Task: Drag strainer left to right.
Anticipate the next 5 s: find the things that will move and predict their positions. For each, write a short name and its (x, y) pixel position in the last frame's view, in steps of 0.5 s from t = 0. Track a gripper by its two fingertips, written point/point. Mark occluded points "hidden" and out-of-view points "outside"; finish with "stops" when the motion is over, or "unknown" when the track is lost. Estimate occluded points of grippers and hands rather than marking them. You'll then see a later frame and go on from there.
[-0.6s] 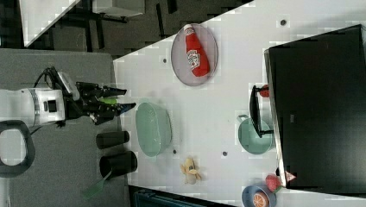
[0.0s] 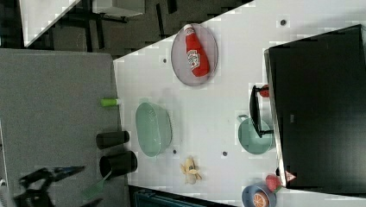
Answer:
green oval strainer: (153, 129) (153, 129) (153, 129) (153, 129) (154, 129) (155, 128) (158, 128) (167, 128) (176, 127) (187, 125) (201, 122)
robot gripper: (85, 168)/(103, 199) (102, 155)/(115, 183) (118, 143)/(127, 166) (134, 130)/(138, 150) (144, 124)/(148, 145) (154, 119)/(156, 140) (163, 115)/(165, 137) (173, 115)/(174, 138) (182, 115)/(183, 138) (194, 112)/(196, 137) (210, 108)/(211, 133)

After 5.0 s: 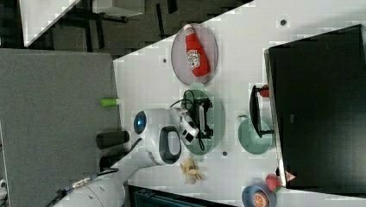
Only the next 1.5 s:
green oval strainer: (202, 122) (214, 121) stops
robot gripper: (211, 107)/(212, 133) (224, 106)/(226, 133) (220, 110)/(222, 137) (208, 117)/(211, 142)

